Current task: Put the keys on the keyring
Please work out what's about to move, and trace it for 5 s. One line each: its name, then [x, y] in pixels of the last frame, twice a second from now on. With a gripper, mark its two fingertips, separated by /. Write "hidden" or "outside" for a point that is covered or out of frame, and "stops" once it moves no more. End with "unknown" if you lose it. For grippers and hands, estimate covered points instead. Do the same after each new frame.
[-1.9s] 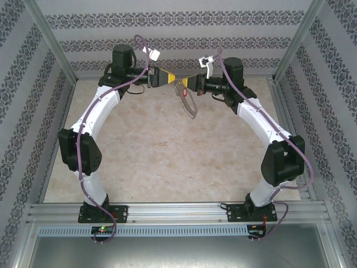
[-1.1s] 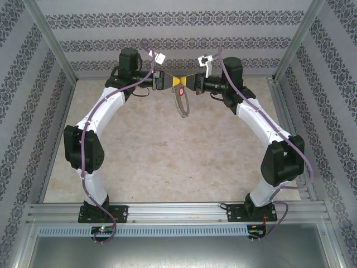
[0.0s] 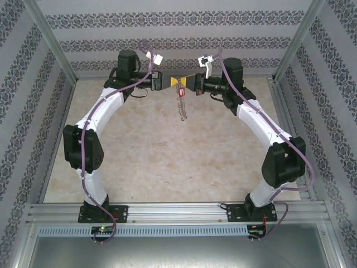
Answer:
key with red tag: [181, 92] [181, 92] [181, 93] [178, 98] [180, 99] [180, 97] [179, 97] [181, 96] stops
robot's right gripper: [181, 80]/[182, 80] [181, 80]/[182, 80] [181, 82]/[182, 82] [179, 86]/[180, 86] [180, 87]/[180, 87] [180, 86]/[180, 86] [180, 85]/[180, 85] [180, 84]/[183, 82] [194, 86]/[199, 84] [185, 100]/[189, 96] [180, 99]/[184, 94]

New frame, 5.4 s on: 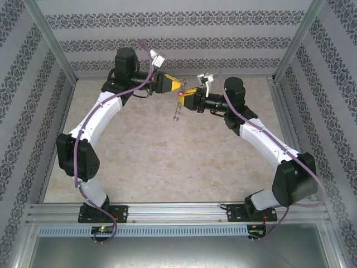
metal plate with keyrings: [179, 101] [180, 102] [180, 104] [180, 105] [179, 107] [179, 108] [182, 108] stops
robot's right gripper: [179, 98]/[181, 95] [178, 97]/[179, 97] [183, 97]/[183, 97] [184, 96]/[184, 96] [184, 95]/[184, 94] [186, 93]/[187, 92] [184, 91]/[184, 91] [188, 95]/[188, 95] stops

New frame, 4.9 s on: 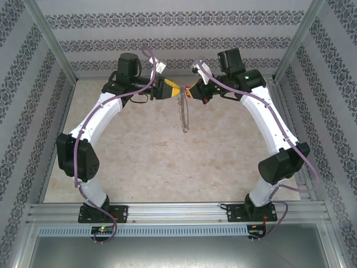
metal plate with keyrings: [184, 110] [182, 111] [177, 104] [168, 106] [159, 116] [157, 121] stops
key with red tag: [187, 92] [189, 95] [181, 92] [171, 106] [160, 129] [158, 137] [154, 141] [151, 143] hidden [150, 143] [150, 143]
robot's left gripper: [179, 89]/[179, 91] [163, 88]/[165, 89] [145, 77]/[149, 77] [143, 77]/[147, 76] [143, 81]/[146, 80] [142, 83]/[145, 82] [139, 84]/[143, 82] [132, 78]/[137, 76] [131, 78]/[136, 75] [119, 80]/[134, 77] [103, 113]/[123, 111]
robot's right gripper: [188, 92]/[189, 92] [190, 96]/[190, 96] [180, 87]/[181, 87] [169, 106]/[169, 105] [160, 126]/[160, 125] [157, 137]/[158, 137] [155, 142]/[155, 141] [146, 146]/[153, 146] [149, 149]/[159, 148] [184, 127]/[200, 128] [232, 118]/[251, 124]

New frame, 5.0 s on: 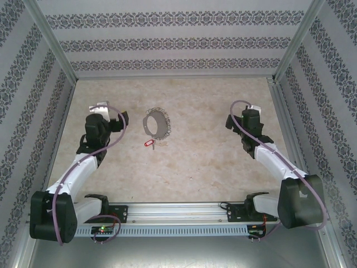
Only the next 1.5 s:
robot's left gripper: [103, 113]/[123, 112] [102, 129]/[121, 128] [106, 127]/[125, 127] [106, 126]/[125, 126]
robot's right gripper: [233, 118]/[252, 124] [236, 115]/[256, 118] [231, 125]/[250, 126] [231, 122]/[250, 123]

